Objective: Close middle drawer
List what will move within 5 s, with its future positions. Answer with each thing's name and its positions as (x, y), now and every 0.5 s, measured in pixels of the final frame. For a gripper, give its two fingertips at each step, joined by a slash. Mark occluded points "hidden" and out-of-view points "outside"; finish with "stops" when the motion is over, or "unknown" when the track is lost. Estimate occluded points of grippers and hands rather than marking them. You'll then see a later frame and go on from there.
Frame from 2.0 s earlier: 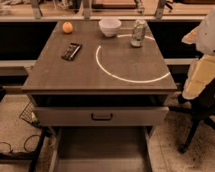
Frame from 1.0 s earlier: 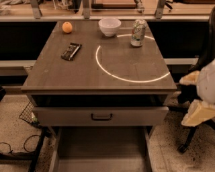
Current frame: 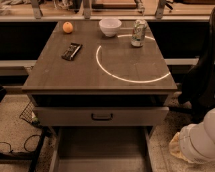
gray drawer with black handle: (102, 155) (102, 155) (102, 155) (102, 155) (102, 155) (102, 155) (102, 155) (102, 155) (103, 150) (103, 149) (102, 144)
robot gripper with yellow fingers: (170, 144)/(171, 152) (168, 148)/(169, 156) outside outside outside outside outside outside outside outside outside

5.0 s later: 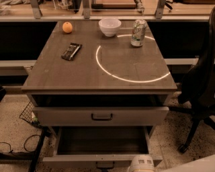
gray drawer with black handle: (102, 144) (103, 142) (103, 138) (103, 136) (103, 135) (103, 134) (103, 133) stops
robot gripper with yellow fingers: outside (127, 159)/(130, 161) (123, 150)/(126, 152) (122, 147)/(125, 149) (121, 143)/(124, 146) (121, 141)/(124, 143) (121, 139)/(124, 141) (121, 136)/(124, 138) (121, 140)/(124, 143) (122, 145)/(125, 147) outside

